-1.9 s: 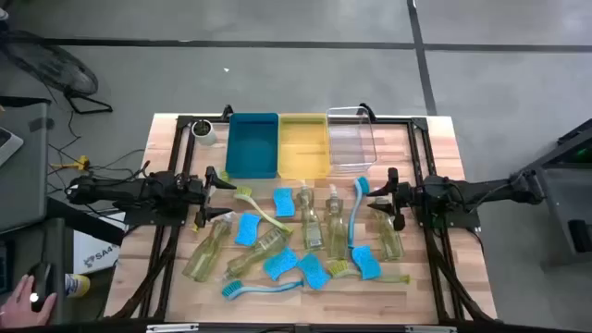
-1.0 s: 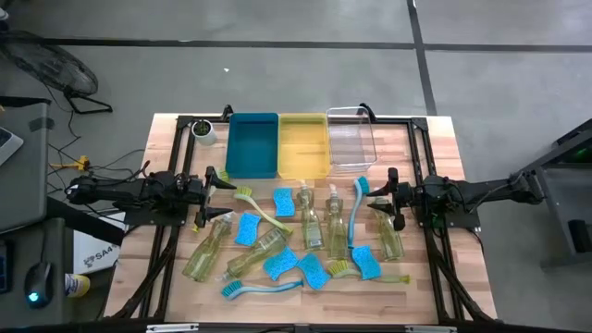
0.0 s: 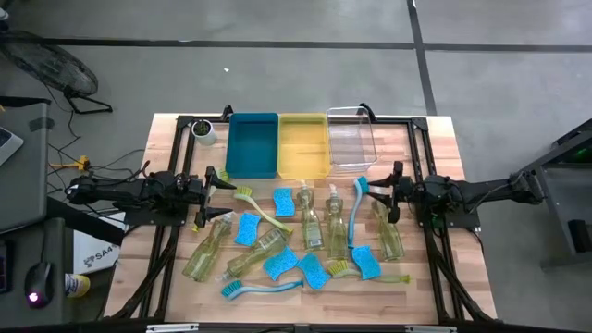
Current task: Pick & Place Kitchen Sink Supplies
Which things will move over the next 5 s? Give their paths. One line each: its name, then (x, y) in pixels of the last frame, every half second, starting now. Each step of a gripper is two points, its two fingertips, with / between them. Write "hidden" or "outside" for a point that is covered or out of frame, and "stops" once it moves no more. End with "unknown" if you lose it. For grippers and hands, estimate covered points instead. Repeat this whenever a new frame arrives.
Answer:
robot's right gripper: (366, 192)/(367, 184) (368, 188)/(368, 180) (374, 172)/(378, 167) (386, 177)/(394, 174) (385, 200)/(400, 197) (382, 203)/(396, 198) (373, 208)/(387, 203) (371, 206)/(385, 200) (371, 208)/(385, 201) (373, 214)/(389, 207) (377, 219)/(394, 214)

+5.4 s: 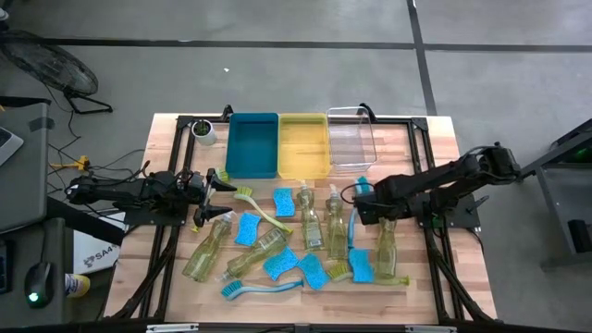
clear soap pump bottle: (386, 246) (385, 247) (385, 247) (383, 236) (373, 215) (352, 185) (334, 164) (322, 146) (305, 127) (290, 119) (289, 118)
robot's right gripper: (379, 222)/(398, 219) (375, 225)/(394, 224) (377, 223)/(394, 222) (374, 215)/(389, 212) (361, 194)/(375, 188) (333, 170)/(345, 156) (316, 160)/(327, 144) (317, 140)/(329, 126) (290, 115)/(300, 101) (281, 112)/(287, 97) (280, 115)/(284, 100)

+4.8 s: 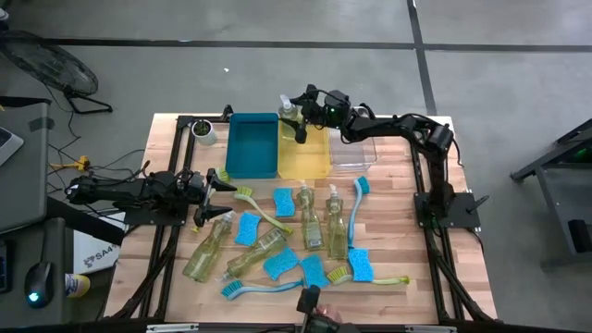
robot's right gripper: (279, 117)/(283, 101) (282, 113)/(285, 97) (279, 114)/(282, 98) (279, 116)/(281, 100) (279, 115)/(283, 99) (278, 114)/(283, 98) (277, 112)/(284, 98) (277, 116)/(285, 102) (281, 114)/(291, 100) (286, 119)/(295, 104) (288, 119)/(298, 104)

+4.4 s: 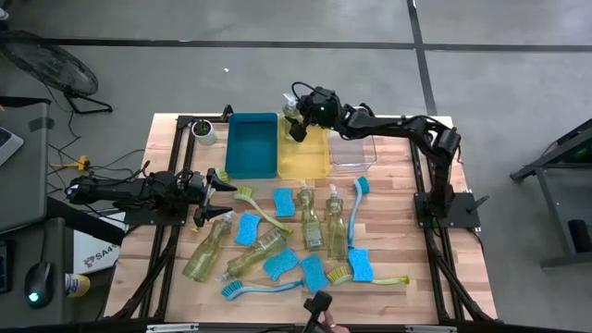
robot's right gripper: (285, 118)/(294, 103) (288, 119)/(298, 104) (286, 119)/(296, 104) (283, 117)/(292, 102) (284, 117)/(294, 101) (286, 118)/(298, 99) (298, 120)/(312, 100) (304, 134)/(317, 114) (303, 167)/(314, 145) (308, 187)/(322, 168) (315, 203)/(332, 186)

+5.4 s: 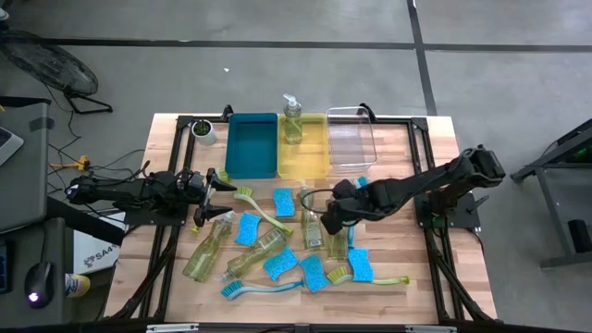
clear soap pump bottle: (336, 227) (336, 227) (336, 227) (336, 227) (337, 227) (338, 228) (333, 213) (322, 192) (315, 158) (316, 132) (317, 123)
robot's right gripper: (329, 217)/(348, 204) (327, 210)/(347, 201) (324, 210)/(344, 201) (326, 209)/(346, 200) (329, 212)/(346, 204) (327, 213)/(342, 205) (323, 205)/(337, 195) (306, 183)/(317, 171) (302, 145)/(315, 135) (304, 125)/(317, 116) (308, 108)/(321, 102)

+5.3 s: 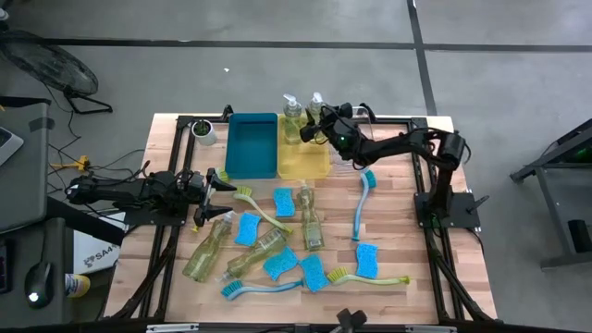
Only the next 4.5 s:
robot's right gripper: (306, 108)/(319, 101) (304, 107)/(316, 100) (302, 108)/(317, 100) (301, 108)/(318, 97) (302, 103)/(320, 91) (304, 97)/(323, 85) (304, 112)/(324, 96) (309, 142)/(328, 126) (322, 172)/(339, 161) (352, 192)/(373, 186)

